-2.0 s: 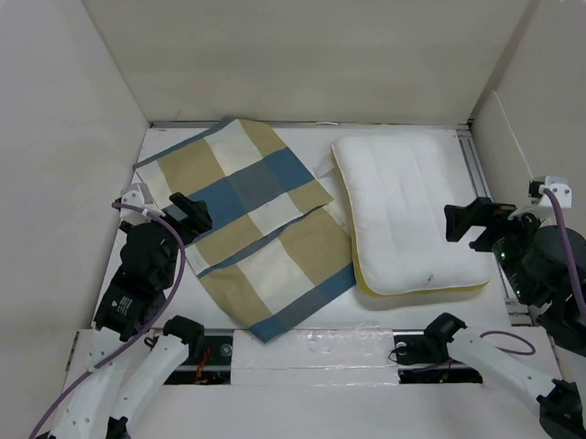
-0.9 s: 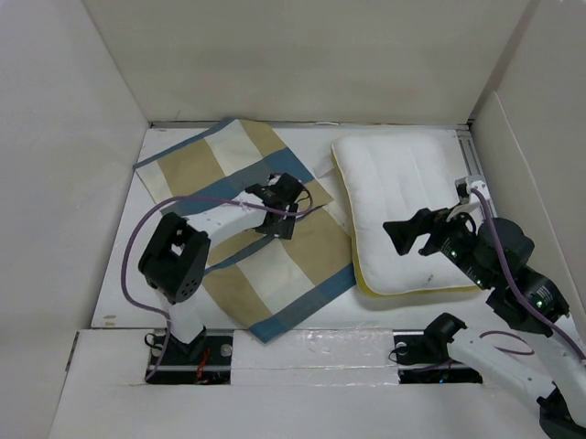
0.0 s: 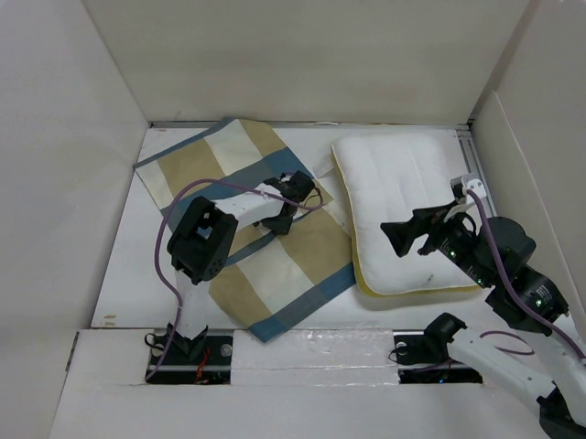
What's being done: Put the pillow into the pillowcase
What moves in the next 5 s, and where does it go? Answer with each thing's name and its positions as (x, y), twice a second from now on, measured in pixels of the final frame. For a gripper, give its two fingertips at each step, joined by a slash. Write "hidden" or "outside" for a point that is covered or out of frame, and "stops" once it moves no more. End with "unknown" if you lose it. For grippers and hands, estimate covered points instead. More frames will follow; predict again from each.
white pillow with yellow edge: (409, 216) (409, 216) (409, 216) (409, 216) (409, 217) (410, 234) (357, 256) (329, 290) (336, 288) (342, 280) (342, 272)
robot's left gripper: (257, 225)/(272, 231) (266, 225)/(267, 226) (270, 204)/(271, 204) (258, 179)/(260, 179) (256, 182)/(257, 182) (260, 182)/(262, 182) (264, 171)/(265, 171) (262, 176)/(263, 176) (251, 162)/(252, 162) (248, 180)/(250, 180) (252, 181)/(254, 181)
robot's right gripper: (381, 221)/(411, 209) (378, 221)/(407, 208) (368, 218)/(397, 206) (369, 167)/(400, 172) (386, 163)/(404, 166) (407, 179)/(407, 179) (348, 214)/(348, 214) (305, 274)/(305, 274) (300, 266)/(300, 266) (305, 240)/(305, 240) (305, 228)/(305, 228)

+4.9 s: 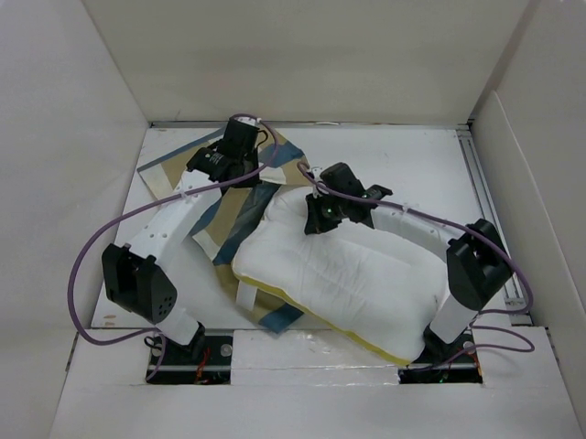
white pillow with yellow edge: (342, 274) (337, 263) (343, 248) (348, 239) (349, 236) (349, 233) (349, 233) (349, 233) (351, 230) (349, 223) (374, 223)
blue, tan and cream checked pillowcase: (246, 219) (249, 213) (253, 208) (257, 204) (259, 199) (262, 195) (262, 195) (263, 194) (264, 192) (270, 190) (288, 188)
robot's left gripper: (252, 181)/(253, 181) (256, 183)/(257, 183) (254, 184)/(255, 184) (264, 190)/(265, 190) (281, 185)/(283, 185) (237, 202)/(272, 202) (241, 214)/(259, 211) (257, 205)/(258, 205) (254, 200)/(255, 200) (270, 198)/(271, 198) (291, 198)/(292, 198)
robot's right gripper: (306, 231)/(306, 231) (302, 203)/(302, 203) (315, 206)/(315, 206) (317, 199)/(317, 199) (306, 187)/(320, 188) (293, 201)/(321, 193) (287, 228)/(312, 214) (278, 237)/(304, 219) (278, 221)/(278, 221) (274, 203)/(274, 203) (302, 203)/(302, 203)

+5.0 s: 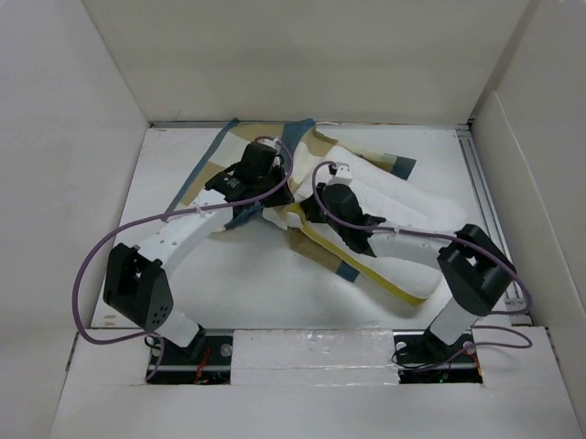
white pillow with yellow edge: (375, 223) (370, 224) (379, 226) (381, 227) (381, 227) (381, 228) (382, 224) (370, 234) (360, 242) stops
blue, tan and cream checked pillowcase: (288, 187) (288, 189) (285, 192) (282, 194) (279, 194) (277, 194) (275, 195) (270, 204) (266, 211) (264, 207) (263, 202)
robot's left gripper: (292, 199)/(293, 199) (304, 210)/(305, 210) (298, 210)/(299, 210) (296, 183)/(324, 175) (310, 153)/(334, 151) (324, 174)/(327, 173) (328, 169)/(329, 169) (333, 155)/(334, 155) (332, 172)/(333, 172) (323, 167)/(324, 167) (304, 170)/(336, 168)
robot's right gripper: (303, 201)/(303, 201) (293, 200)/(293, 200) (293, 225)/(308, 224) (332, 212)/(357, 218) (335, 146)/(361, 146) (338, 172)/(361, 172) (336, 172)/(336, 172) (322, 174)/(322, 174) (305, 190)/(305, 190) (306, 191)/(325, 190) (320, 212)/(350, 212)

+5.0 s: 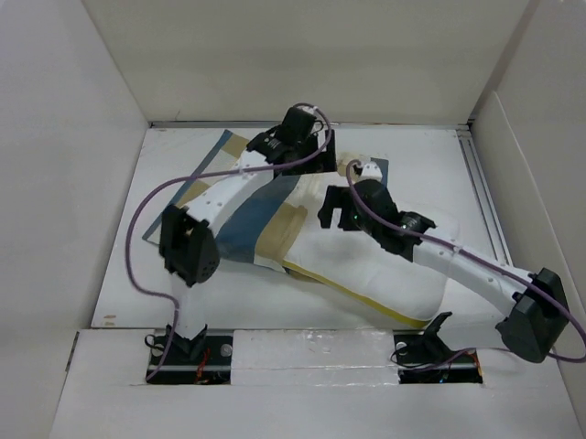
white pillow with yellow edge: (364, 243) (364, 243) (375, 240) (373, 232) (378, 208) (358, 214) (370, 243) (368, 247) stops
blue, tan and cream checked pillowcase: (263, 202) (263, 202) (276, 190) (284, 192) (279, 212) (263, 228) (283, 204) (283, 196) stops
robot's left gripper: (304, 170)/(336, 168) (271, 236)/(303, 237) (294, 225)/(296, 225) (300, 218)/(301, 218) (325, 209)/(327, 209) (318, 214)/(319, 213) (335, 224)/(336, 223) (292, 190)/(324, 186) (315, 181)/(345, 187) (325, 188)/(331, 189) (327, 187)/(328, 187)
robot's right gripper: (320, 212)/(350, 212) (314, 270)/(343, 262) (315, 262)/(346, 253) (317, 237)/(317, 237) (339, 201)/(339, 201) (319, 232)/(319, 232) (308, 245)/(309, 245) (315, 240)/(340, 238) (372, 212)/(398, 229) (379, 186)/(408, 195) (343, 184)/(364, 184)

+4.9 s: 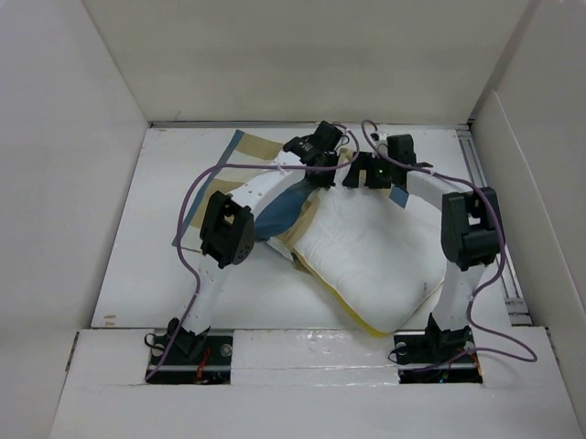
white pillow with yellow edge: (368, 247) (366, 253) (347, 255) (338, 257) (348, 260) (357, 266) (363, 272) (360, 265) (307, 265) (267, 260) (264, 260)
blue, tan and cream checked pillowcase: (281, 196) (279, 197) (279, 190) (273, 187) (262, 193) (265, 203) (272, 209) (272, 203) (257, 176) (246, 169) (245, 169)
robot's left gripper: (328, 188)/(329, 188) (327, 183)/(328, 183) (337, 159)/(338, 159) (350, 184)/(351, 184) (363, 206)/(364, 207) (343, 216)/(352, 219) (314, 186)/(347, 190) (278, 264)/(310, 262) (256, 217)/(289, 220) (246, 187)/(281, 182) (286, 233)/(320, 233)
robot's right gripper: (343, 184)/(365, 184) (346, 191)/(346, 191) (327, 173)/(327, 173) (335, 171)/(335, 171) (333, 166)/(333, 166) (341, 178)/(355, 183) (369, 164)/(391, 177) (358, 204)/(382, 216) (310, 219)/(333, 226) (305, 241)/(328, 244) (321, 188)/(342, 190)

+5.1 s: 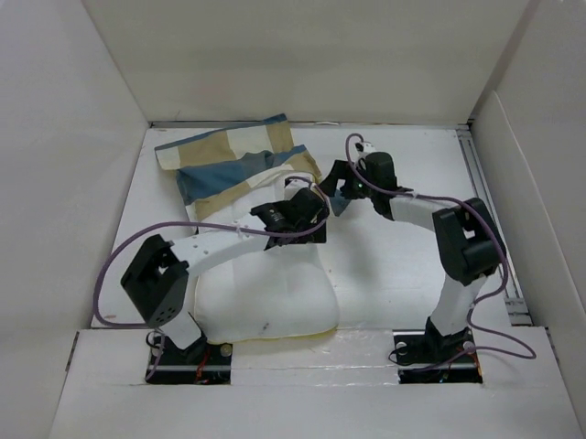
white pillow with yellow edge: (264, 260) (262, 256) (259, 250) (248, 242) (232, 240) (229, 239) (229, 240) (225, 237) (224, 233) (229, 233) (204, 234)
blue, tan and cream checked pillowcase: (245, 169) (250, 168) (256, 166) (278, 166) (296, 167) (298, 166) (296, 166) (290, 171) (281, 173) (273, 174) (264, 172)
robot's left gripper: (285, 234)/(319, 234) (296, 236)/(298, 236) (294, 233)/(295, 233) (281, 234)/(283, 234) (276, 224)/(277, 224) (276, 221)/(278, 220) (277, 222)/(278, 222) (269, 219)/(270, 219) (262, 202)/(263, 201) (264, 207)/(266, 207) (238, 213)/(264, 210)
robot's right gripper: (319, 187)/(339, 188) (314, 176)/(317, 176) (317, 202)/(317, 202) (297, 244)/(297, 244) (301, 243)/(327, 239) (299, 210)/(324, 201) (302, 197)/(316, 191) (287, 199)/(287, 199) (258, 195)/(258, 195) (265, 209)/(265, 209) (263, 209)/(270, 205)

